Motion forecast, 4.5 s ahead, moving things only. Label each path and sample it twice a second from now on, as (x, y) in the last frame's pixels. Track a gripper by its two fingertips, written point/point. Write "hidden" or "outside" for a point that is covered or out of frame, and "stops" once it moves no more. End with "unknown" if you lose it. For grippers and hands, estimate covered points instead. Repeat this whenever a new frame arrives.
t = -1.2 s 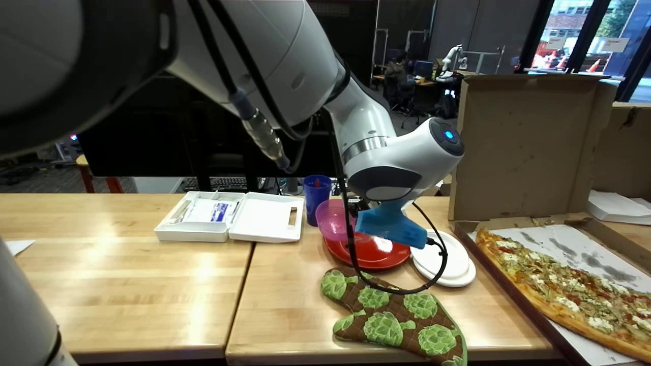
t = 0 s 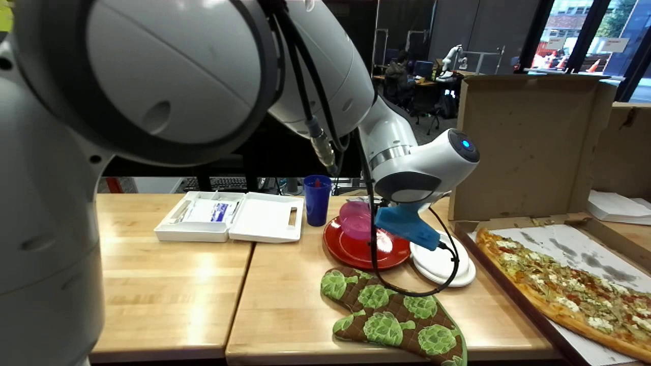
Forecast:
pink plastic bowl: (361, 222) (363, 226) (364, 231) (365, 235) stops
gripper: (378, 226)/(376, 225) (384, 229)/(383, 229) (382, 235)/(381, 234) (383, 239)/(379, 237) (392, 238)/(374, 228) (393, 235)/(365, 222) (355, 240)/(325, 231) (328, 252)/(295, 249) (310, 256)/(275, 259) (308, 257)/(273, 261)

